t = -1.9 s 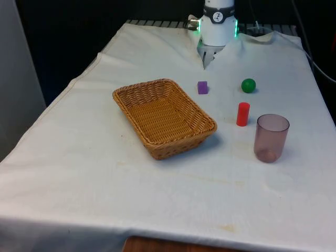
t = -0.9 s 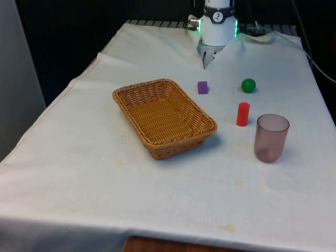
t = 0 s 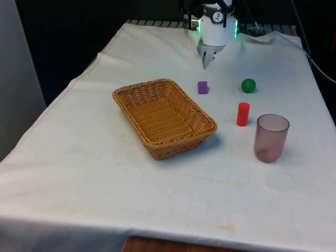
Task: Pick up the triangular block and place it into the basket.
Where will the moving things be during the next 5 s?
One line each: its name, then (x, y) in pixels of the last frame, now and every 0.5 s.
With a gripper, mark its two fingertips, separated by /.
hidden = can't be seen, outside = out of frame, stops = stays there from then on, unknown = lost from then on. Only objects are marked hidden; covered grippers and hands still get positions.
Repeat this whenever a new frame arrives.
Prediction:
black two-finger gripper: (190, 28)/(225, 27) (189, 36)/(222, 36) (190, 47)/(222, 48) (190, 61)/(221, 62) (189, 69)/(219, 71) (188, 74)/(218, 76) (188, 79)/(218, 81) (188, 81)/(217, 83) (192, 85)/(211, 86) (195, 86)/(207, 87) (195, 86)/(207, 87)

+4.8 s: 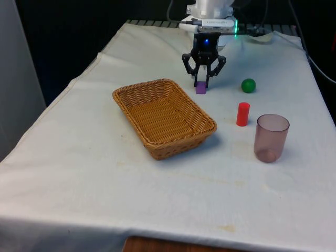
purple block: (201, 88) (201, 87) (202, 76) (197, 74) (192, 72) (186, 74) (175, 90) (166, 109) (158, 119) (149, 121) (149, 121)
black two-finger gripper: (195, 86)/(207, 87) (195, 85)/(207, 86) (196, 75)/(208, 76) (190, 73)/(203, 74) (185, 71)/(199, 73) (178, 73)/(193, 74) (168, 88)/(183, 91) (159, 107)/(174, 110) (151, 116)/(171, 119) (144, 112)/(178, 117) (143, 104)/(178, 109)

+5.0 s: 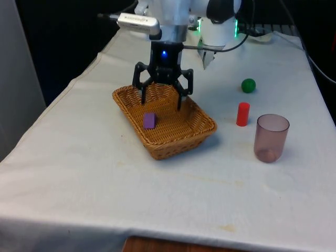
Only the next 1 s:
black two-finger gripper: (143, 104)/(178, 109) (142, 96)/(179, 100) (140, 88)/(179, 92)

